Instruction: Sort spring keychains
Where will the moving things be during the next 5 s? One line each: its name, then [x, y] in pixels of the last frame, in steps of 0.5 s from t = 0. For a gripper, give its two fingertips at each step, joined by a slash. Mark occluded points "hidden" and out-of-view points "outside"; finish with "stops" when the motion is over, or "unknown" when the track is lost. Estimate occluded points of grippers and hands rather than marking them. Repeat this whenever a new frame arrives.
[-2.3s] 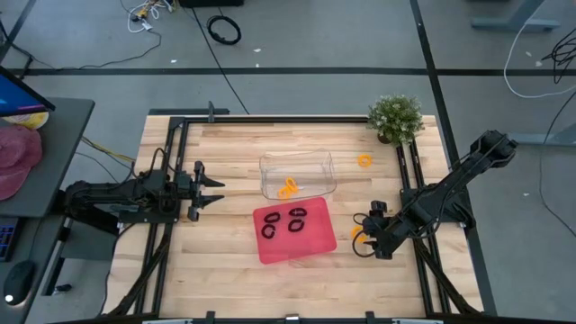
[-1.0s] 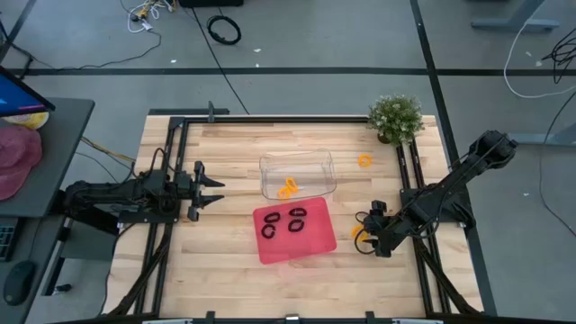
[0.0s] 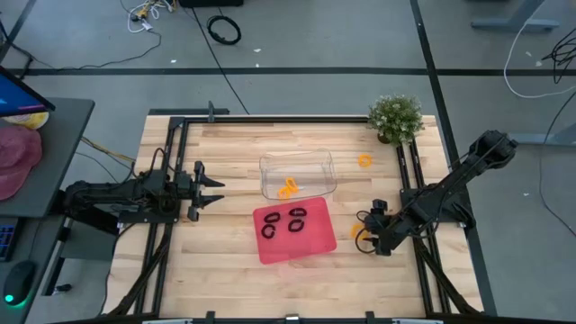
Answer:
orange spring keychain: [359, 232] [358, 231] [355, 227] [352, 225] [350, 224] [348, 222] [346, 222] [345, 222] [340, 216] [335, 209] [329, 202]
robot's right gripper: [364, 239]/[363, 222] [362, 238]/[361, 222] [358, 234]/[357, 218] [354, 235]/[354, 219] [353, 234]/[353, 218] [352, 227]/[352, 220] [350, 225]/[350, 224] [349, 224]/[349, 223] [349, 227]/[349, 227] [347, 221]/[347, 220] [337, 204]/[338, 203]

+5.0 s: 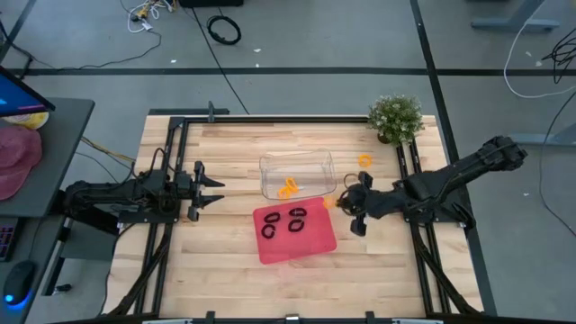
orange spring keychain: [329, 202] [320, 187] [310, 174] [295, 172] [291, 170] [289, 164] [289, 155] [292, 149] [292, 146] [293, 148] [293, 154]
robot's right gripper: [337, 204]/[338, 203] [326, 186]/[326, 185] [318, 176]/[318, 175] [303, 174]/[303, 173] [298, 173]/[298, 172] [295, 169]/[296, 168] [296, 159]/[296, 158] [298, 153]/[299, 152] stops

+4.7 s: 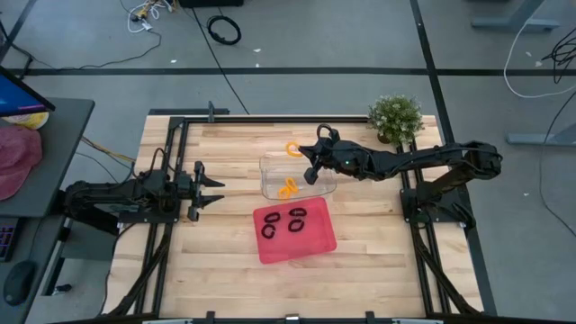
orange spring keychain: [293, 148] [293, 157] [293, 166] [293, 171] stops
robot's right gripper: [300, 149]/[300, 148] [299, 151]/[301, 148] [296, 155]/[303, 144] [295, 156]/[304, 143] [300, 156]/[309, 142] [312, 158]/[320, 143] [328, 151]/[336, 134] [347, 143]/[355, 125] [352, 145]/[362, 128] [352, 146]/[362, 130] [351, 149]/[361, 133]

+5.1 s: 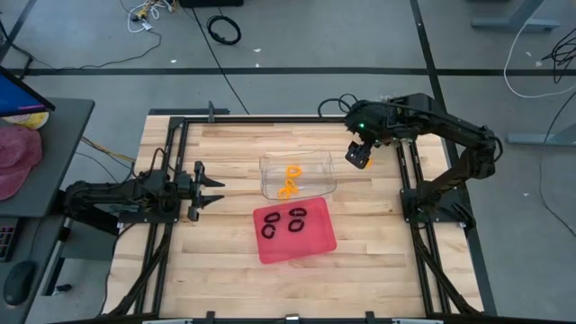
robot's right gripper: [351, 149]/[361, 133] [360, 156]/[369, 141] [370, 150]/[380, 136] [373, 140]/[385, 127] [376, 134]/[390, 122] [380, 129]/[394, 118] [378, 129]/[392, 119] [376, 130]/[389, 120] [371, 129]/[384, 119] [364, 146]/[376, 136] [362, 146]/[373, 136]

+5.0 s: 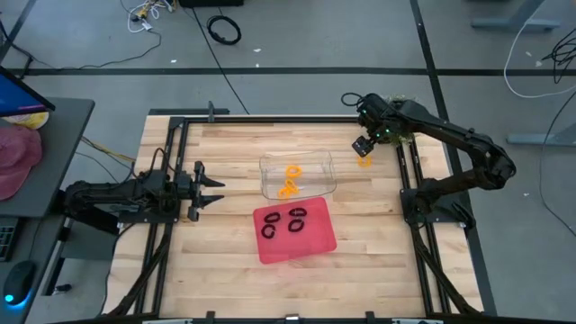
robot's right gripper: [362, 146]/[373, 136] [360, 150]/[371, 140] [359, 153]/[370, 143] [359, 157]/[369, 147] [359, 161]/[369, 152] [359, 161]/[369, 152] [355, 159]/[365, 150] [356, 161]/[366, 153] stops

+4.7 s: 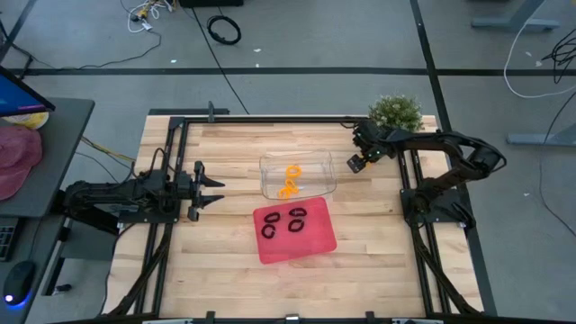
robot's right gripper: [355, 163]/[366, 155] [355, 164]/[366, 156] [356, 165]/[366, 157] [357, 167]/[367, 160] [363, 164]/[363, 164] [363, 164]/[363, 164] [362, 164]/[363, 164] [362, 165]/[362, 165] [348, 161]/[348, 161] [331, 159]/[331, 159] [331, 158]/[331, 158]

